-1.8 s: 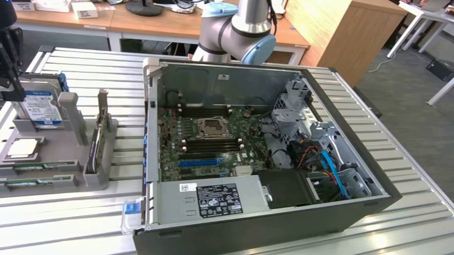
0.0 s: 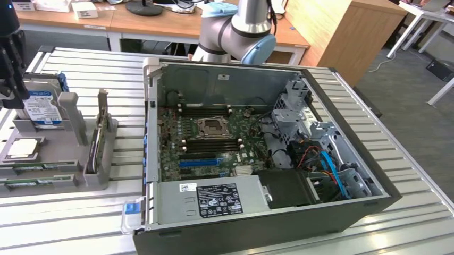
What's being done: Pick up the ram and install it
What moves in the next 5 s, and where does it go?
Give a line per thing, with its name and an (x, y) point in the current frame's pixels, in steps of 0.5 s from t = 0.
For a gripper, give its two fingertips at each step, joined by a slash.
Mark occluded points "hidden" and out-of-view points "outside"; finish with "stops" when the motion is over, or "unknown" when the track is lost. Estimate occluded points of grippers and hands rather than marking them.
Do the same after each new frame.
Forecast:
black robot gripper: (16, 108)/(21, 98) (17, 111)/(22, 101) (19, 114)/(24, 103) (21, 117)/(25, 106) (23, 120)/(27, 110) (24, 122)/(28, 112) (24, 124)/(28, 113) (24, 124)/(28, 114) (22, 128)/(26, 118) (20, 132)/(24, 121) (19, 132)/(24, 122)

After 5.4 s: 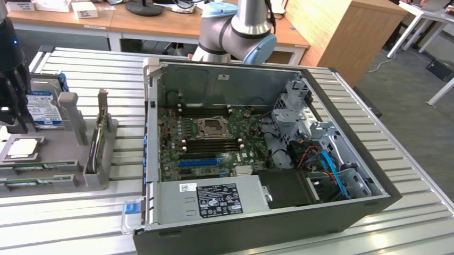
black robot gripper: (19, 132)/(24, 122) (19, 132)/(24, 122) (19, 135)/(24, 124) (19, 136)/(24, 125) (19, 136)/(24, 125) (19, 138)/(24, 127) (20, 141)/(25, 131) (20, 144)/(25, 134) (22, 147)/(26, 137) (23, 151)/(28, 140) (24, 154)/(29, 142)

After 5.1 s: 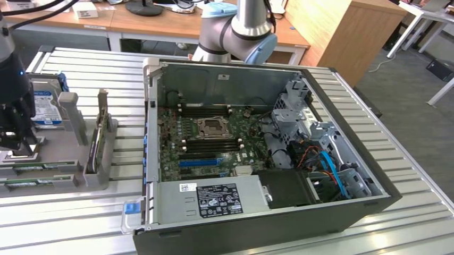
black robot gripper: (24, 154)/(29, 143) (23, 157)/(28, 145) (23, 159)/(28, 148) (24, 161)/(29, 150) (26, 163)/(31, 152) (27, 165)/(32, 154) (28, 167)/(33, 156) (28, 169)/(33, 158) (28, 170)/(33, 159) (29, 171)/(34, 160) (30, 174)/(35, 163)

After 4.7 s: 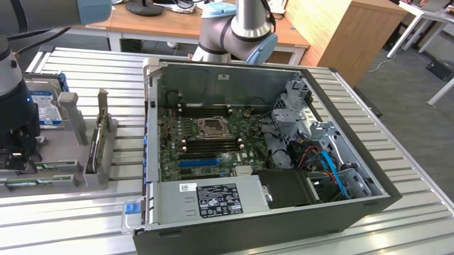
black robot gripper: (29, 172)/(34, 161) (31, 175)/(36, 164) (33, 178)/(37, 166) (35, 181)/(39, 169) (35, 181)/(40, 170) (36, 182)/(40, 170) stops

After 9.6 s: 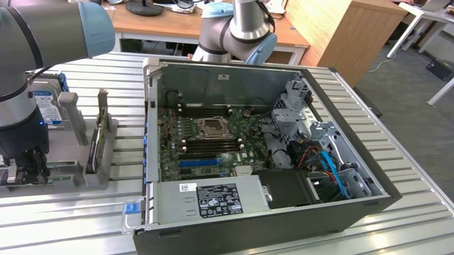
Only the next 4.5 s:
green RAM stick: (34, 182) (34, 182) (34, 182) (34, 182) (34, 182) (34, 181) (33, 179) (30, 175) (28, 170) (26, 166)
black robot gripper: (40, 183)/(42, 176) (40, 182)/(41, 178) (40, 181)/(41, 179) (40, 181)/(41, 179) (40, 181)/(41, 179) (39, 180)/(40, 178) (38, 178)/(39, 176) (35, 174)/(36, 171) (32, 169)/(33, 167) (30, 165)/(31, 163)

